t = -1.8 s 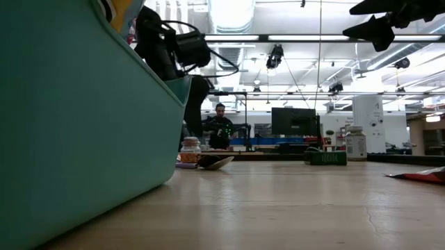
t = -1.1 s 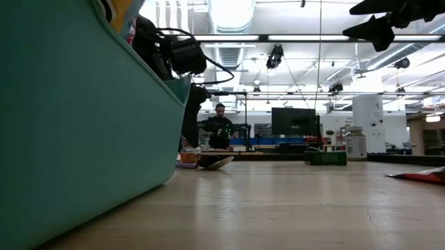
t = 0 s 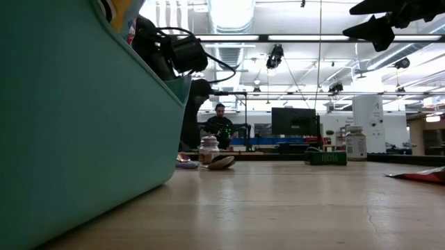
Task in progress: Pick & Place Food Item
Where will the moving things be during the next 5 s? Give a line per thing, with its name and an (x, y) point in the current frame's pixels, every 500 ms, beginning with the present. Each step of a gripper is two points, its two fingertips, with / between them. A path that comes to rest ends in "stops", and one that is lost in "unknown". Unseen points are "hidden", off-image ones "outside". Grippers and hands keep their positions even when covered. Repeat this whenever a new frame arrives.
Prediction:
small bottle with orange label: (209, 151) (210, 151) (210, 151) (210, 151) (210, 151) (211, 151) (210, 150) (201, 128) hidden hidden hidden
robot's left gripper: (196, 140)/(199, 137) (199, 136)/(212, 120) (209, 132)/(224, 117) (211, 150)/(227, 136) (212, 150)/(225, 138) (216, 145)/(223, 139) (215, 145)/(222, 139) (204, 125)/(211, 118) (166, 91)/(175, 84) (103, 77)/(116, 74) (67, 87)/(85, 86)

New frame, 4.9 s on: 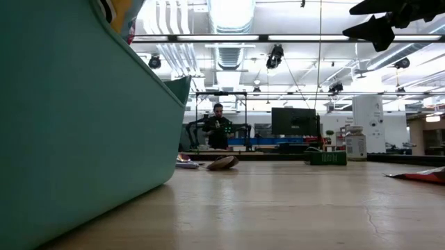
robot's left gripper: (73, 85)/(89, 85) (53, 102)/(71, 101) (65, 99)/(81, 99) (66, 109)/(77, 109) (65, 137)/(74, 136) (64, 140)/(80, 136) (79, 103)/(94, 90) (106, 58)/(122, 41) (146, 31)/(159, 11) (170, 35)/(181, 15) (169, 35)/(180, 15)

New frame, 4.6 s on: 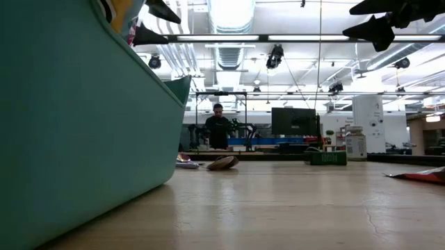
robot's left gripper: (169, 35)/(181, 15) (169, 36)/(180, 16) (167, 41)/(179, 23) (167, 43)/(179, 24) stops
robot's right gripper: (348, 14)/(342, 34) (348, 14)/(342, 34) (348, 14)/(342, 34) (348, 14)/(342, 34) (349, 15)/(341, 33) (336, 7)/(330, 25) (319, 43)/(321, 52) (318, 77)/(320, 83) (328, 110)/(319, 119) (327, 132)/(315, 131) (327, 139)/(318, 138)

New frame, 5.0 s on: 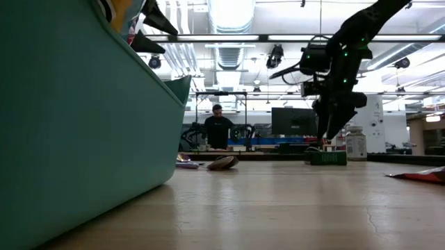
small green box: (326, 158) (326, 158) (326, 158) (327, 158) (327, 158) (328, 158) (323, 152) (303, 115) (290, 88) (274, 75) (251, 64)
robot's right gripper: (327, 139)/(318, 138) (329, 152)/(320, 151) (329, 161)/(319, 159) (331, 165)/(322, 164) (332, 163)/(324, 163) (335, 164)/(328, 164) (331, 161)/(326, 161) (301, 121)/(300, 122) (290, 89)/(288, 93) (285, 84)/(284, 85) (253, 65)/(256, 68)

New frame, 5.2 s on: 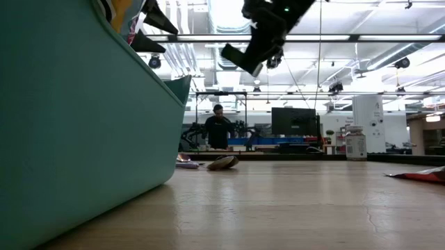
small green box: (242, 60) (242, 76) (232, 61) (226, 54) (219, 54) (212, 52) (209, 47) (208, 47) (207, 49) (207, 51) (206, 53)
robot's left gripper: (166, 44)/(178, 26) (170, 44)/(181, 13) (176, 59)/(191, 30) (193, 52)/(207, 22) (200, 50)/(213, 21) (196, 56)/(211, 27) (196, 57)/(211, 28) (200, 48)/(209, 31) (201, 45)/(207, 34) (201, 45)/(206, 34) (200, 48)/(205, 38)
robot's right gripper: (241, 66)/(245, 69) (243, 82)/(246, 82) (234, 68)/(236, 69) (227, 59)/(230, 63) (223, 59)/(226, 63) (209, 52)/(213, 57) (209, 51)/(213, 56) (209, 51)/(212, 56) (209, 51)/(212, 56) (206, 43)/(211, 51) (205, 37)/(213, 47)

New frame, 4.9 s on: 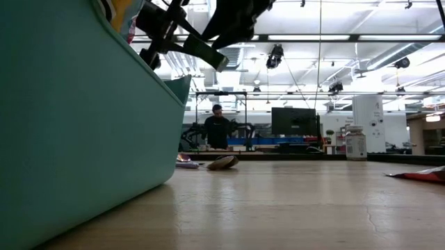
small green box: (206, 53) (205, 54) (206, 53) (206, 53) (177, 53) hidden hidden hidden hidden hidden hidden
robot's left gripper: (200, 48)/(205, 38) (199, 49)/(205, 38) (200, 48)/(205, 38) (199, 48)/(205, 37) (171, 47)/(178, 38) (92, 46)/(103, 40) (49, 65)/(63, 64) (61, 88)/(75, 88) (54, 112)/(68, 112) (51, 121)/(67, 121) (43, 121)/(69, 120)
robot's right gripper: (204, 39)/(213, 49) (215, 36)/(221, 46) (226, 13)/(230, 29) outside/(255, 12) (298, 10)/(302, 30) (305, 12)/(309, 33) (301, 20)/(308, 38) stops

